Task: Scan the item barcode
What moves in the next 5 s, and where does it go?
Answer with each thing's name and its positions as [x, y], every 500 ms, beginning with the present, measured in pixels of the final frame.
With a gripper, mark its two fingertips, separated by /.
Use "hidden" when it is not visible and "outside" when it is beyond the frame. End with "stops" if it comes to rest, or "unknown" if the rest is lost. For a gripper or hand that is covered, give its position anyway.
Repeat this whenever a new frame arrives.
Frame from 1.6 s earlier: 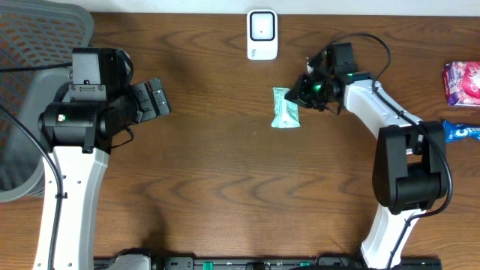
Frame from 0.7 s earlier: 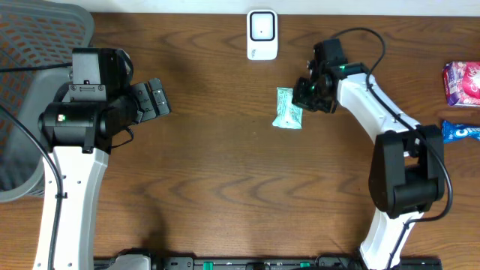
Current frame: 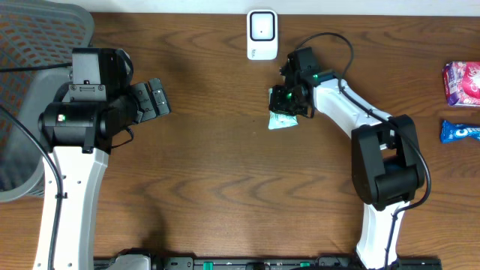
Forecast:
mint green wipes packet: [283, 108] [282, 110] [283, 112] [285, 113] [281, 114] [283, 109] [286, 106] [287, 106] hidden [295, 92] [297, 98]
right gripper: [272, 110]/[271, 99] [279, 112]/[278, 100] [287, 113]/[286, 99] [286, 112]/[286, 103] [285, 118]/[283, 114] [290, 112]/[287, 104] [284, 107]/[281, 99] [282, 112]/[281, 106] [298, 102]/[293, 92] [286, 99]/[287, 89] [268, 98]/[280, 92]

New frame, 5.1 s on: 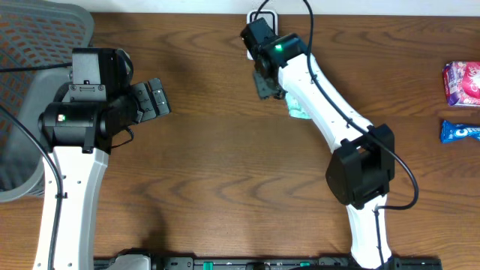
mint green wipes packet: [298, 100] [298, 99] hidden [269, 88] [273, 97] [275, 102] [275, 102] [274, 95] [269, 59] [264, 22] [308, 9]
right gripper: [265, 98]/[279, 93] [279, 105]/[285, 94] [290, 105]/[294, 96] [272, 94]/[271, 89] [287, 101]/[283, 93] [292, 107]/[287, 98] [283, 107]/[280, 101] [275, 100]/[273, 96] [272, 64]/[270, 59] [269, 28]/[266, 23] [317, 13]/[314, 8]

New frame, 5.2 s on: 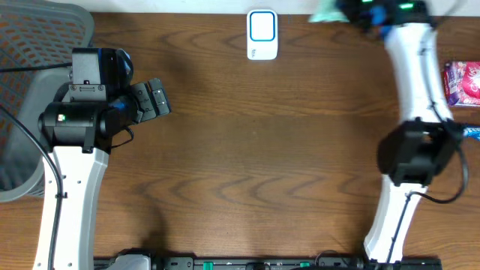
mint green wipes packet: [330, 6] [436, 105] stops
right gripper: [341, 10]/[338, 4] [467, 86]/[469, 73] [476, 87]/[470, 71] [455, 115]/[428, 85] [377, 204]/[364, 178] [374, 213]/[367, 172] [341, 155]/[391, 140] [352, 149]/[398, 146] [355, 152]/[399, 153] stops

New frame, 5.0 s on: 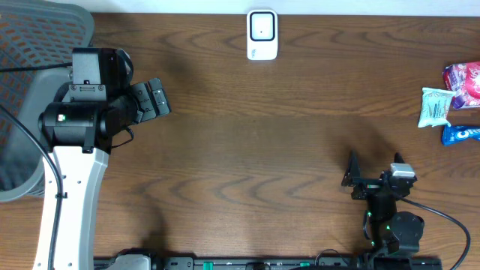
left gripper: [161, 84]/[168, 110] [161, 84]/[168, 110] [161, 84]/[168, 110] [161, 87]/[169, 113] [162, 112]/[174, 136] [134, 151]/[177, 155] [128, 152]/[171, 153] [123, 153]/[165, 151] [119, 153]/[162, 150] [116, 154]/[159, 150] [114, 154]/[158, 150]

